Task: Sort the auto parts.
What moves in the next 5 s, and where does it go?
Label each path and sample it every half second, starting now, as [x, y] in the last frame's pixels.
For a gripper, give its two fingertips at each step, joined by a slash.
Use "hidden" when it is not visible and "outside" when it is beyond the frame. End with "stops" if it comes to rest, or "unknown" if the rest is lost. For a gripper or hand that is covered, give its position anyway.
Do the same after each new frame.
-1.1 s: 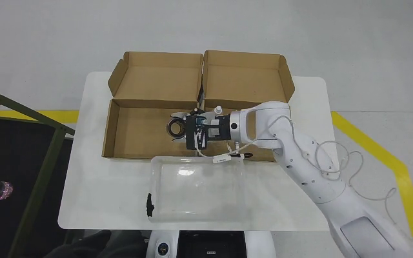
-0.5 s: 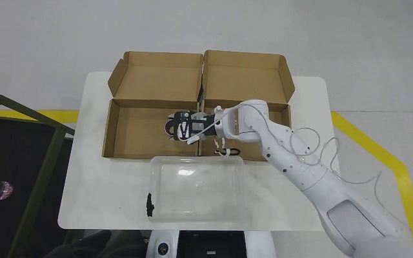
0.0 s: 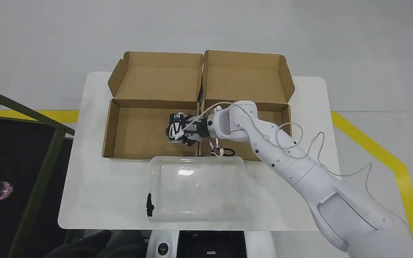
robot's right gripper: [172, 141]/[172, 124] [173, 142]/[174, 126] [176, 143]/[177, 125] [168, 135]/[168, 114] [177, 136]/[178, 109] [208, 141]/[214, 107] [240, 145]/[254, 115] [267, 144]/[290, 118] [287, 153]/[320, 129] [297, 166]/[336, 140] [297, 166]/[336, 140]

